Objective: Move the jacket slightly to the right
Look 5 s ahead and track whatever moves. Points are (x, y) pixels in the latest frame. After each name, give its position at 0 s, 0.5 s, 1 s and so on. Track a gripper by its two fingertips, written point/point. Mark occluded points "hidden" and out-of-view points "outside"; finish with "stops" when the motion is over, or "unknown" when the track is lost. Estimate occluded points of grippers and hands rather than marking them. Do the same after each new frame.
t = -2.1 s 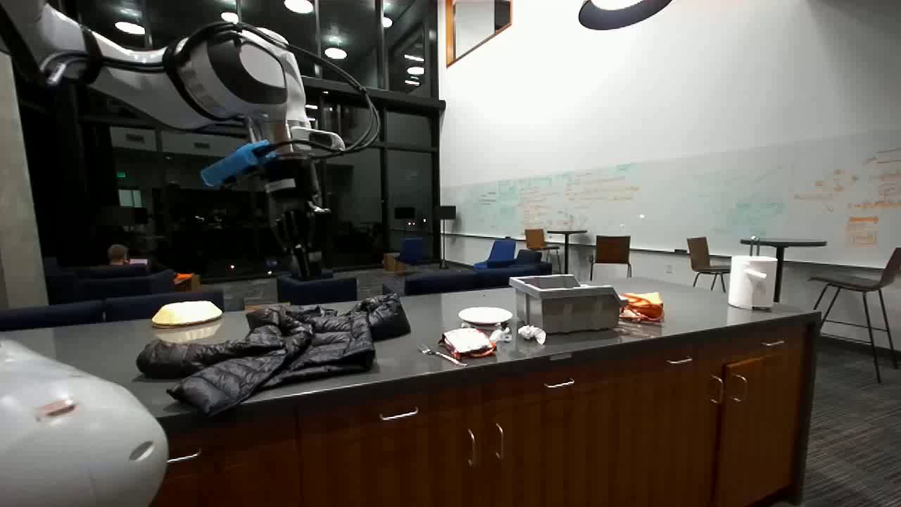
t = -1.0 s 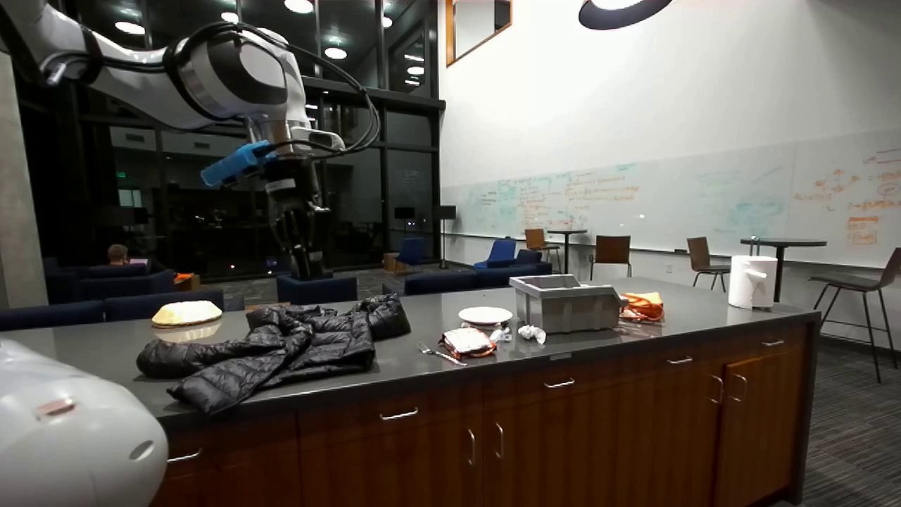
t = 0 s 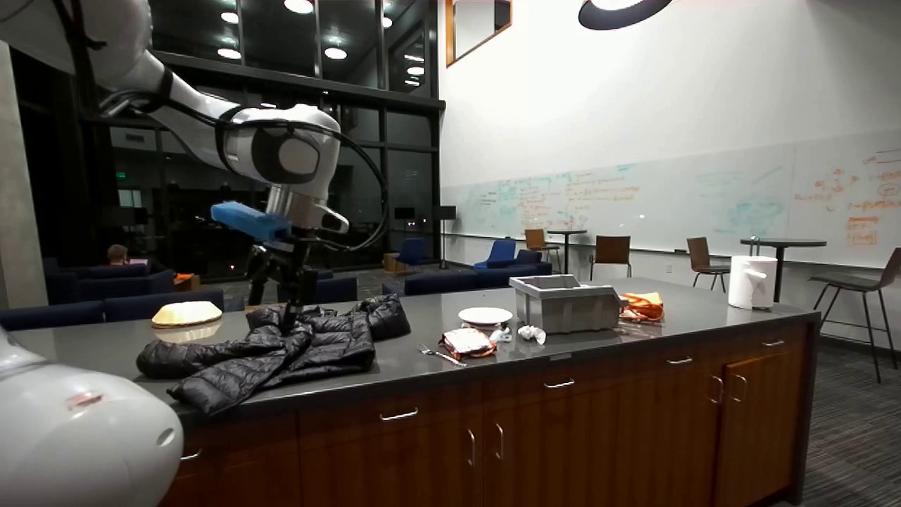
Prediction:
gripper: (289, 326)/(256, 307) (266, 340)/(235, 313) (244, 362)/(213, 334) (231, 382)/(200, 355) (232, 383)/(200, 357) (229, 383)/(198, 355) (210, 412)/(179, 382) (192, 423)/(162, 393) (180, 428)/(151, 399) (195, 427)/(165, 399) (211, 426)/(181, 400)

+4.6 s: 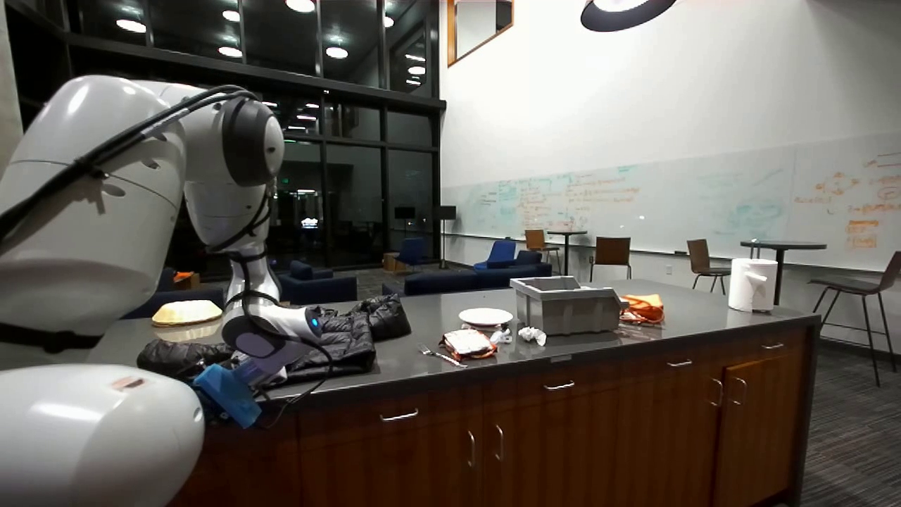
gripper: (199, 426)/(169, 399) (214, 426)/(184, 400) (230, 428)/(202, 400) (237, 427)/(210, 398) (240, 429)/(213, 401) (239, 428)/(211, 400) (235, 423)/(206, 397) (223, 419)/(208, 406) (215, 413)/(214, 412) (218, 393)/(216, 392) (208, 358)/(206, 357)

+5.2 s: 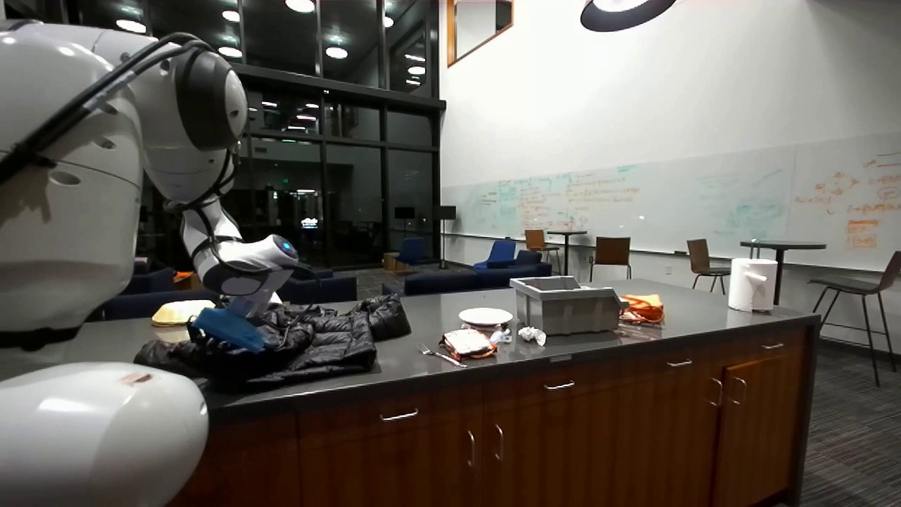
gripper: (197, 359)/(195, 359) (193, 398)/(191, 398) (238, 380)/(236, 379) (266, 366)/(264, 366) (296, 340)/(294, 340) (328, 330)/(327, 329) (348, 331)/(347, 330) (359, 342)/(343, 336) (366, 343)/(337, 330) (370, 328)/(341, 315) (352, 323)/(324, 307)

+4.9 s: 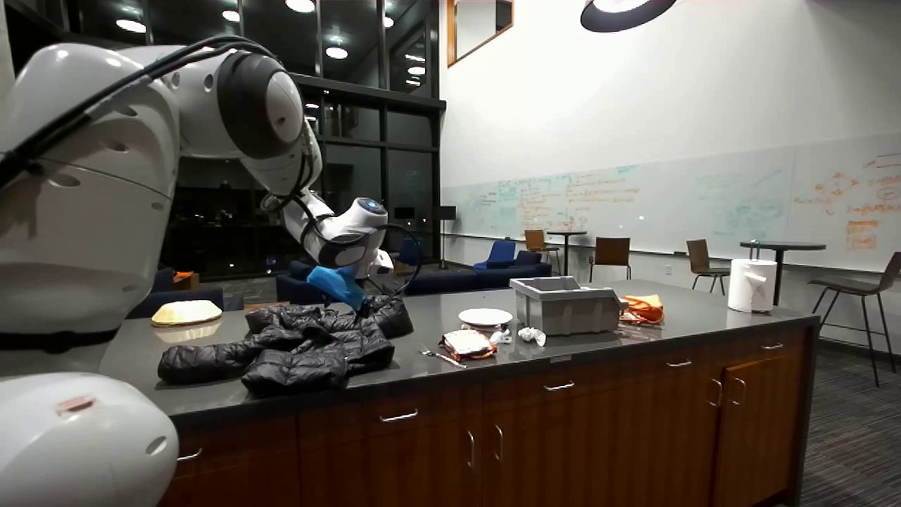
gripper: (356, 321)/(329, 306) (320, 335)/(293, 315) (286, 346)/(259, 325) (248, 359)/(219, 336) (204, 365)/(171, 343) (179, 371)/(143, 350) (176, 371)/(141, 349) (170, 364)/(142, 337) (165, 362)/(140, 334) (184, 346)/(154, 324) (183, 352)/(146, 338)

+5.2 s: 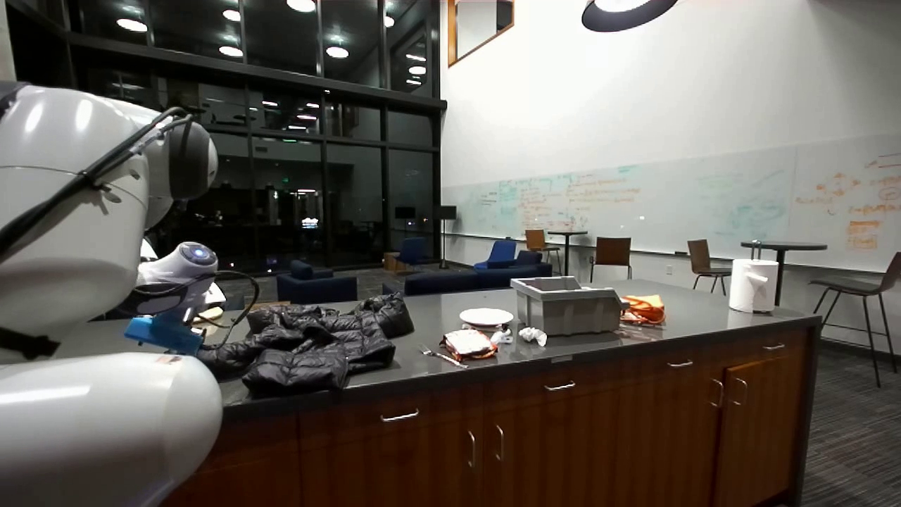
black puffer jacket: (293, 348) (293, 348) (293, 348) (293, 348) (293, 348) (293, 348) (295, 346) (302, 342) (309, 339) (314, 337) (317, 337)
gripper: (181, 354)/(142, 344) (187, 349)/(145, 347) (189, 357)/(147, 363) (191, 366)/(150, 375) (189, 374)/(159, 379) (176, 375)/(171, 376) (176, 357)/(175, 357) (201, 313)/(201, 313) (239, 267)/(238, 267) (286, 237)/(285, 237) (316, 255)/(315, 255)

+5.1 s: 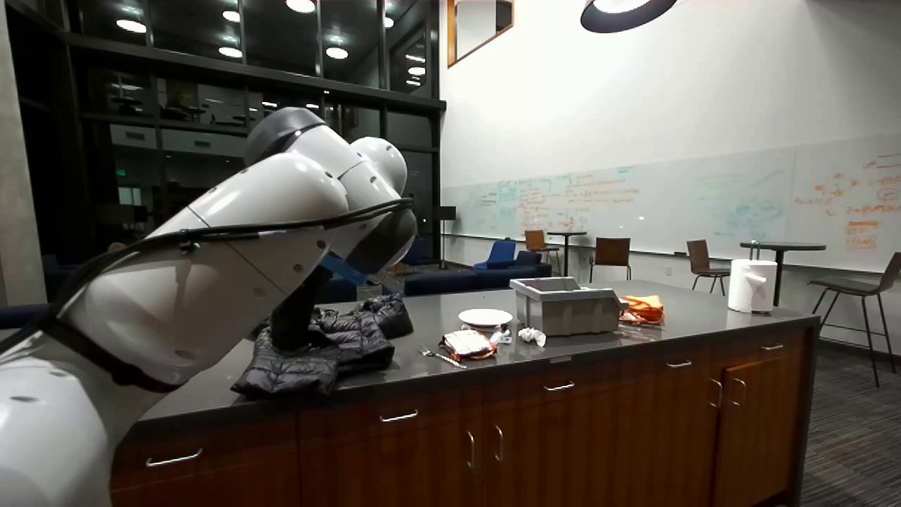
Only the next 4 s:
gripper: (324, 260)/(324, 260) (348, 275)/(348, 275) (362, 289)/(362, 288) (372, 296)/(367, 291) (379, 299)/(362, 283) (380, 297)/(359, 277) (346, 282)/(330, 257) (321, 276)/(308, 249) (309, 273)/(296, 246)

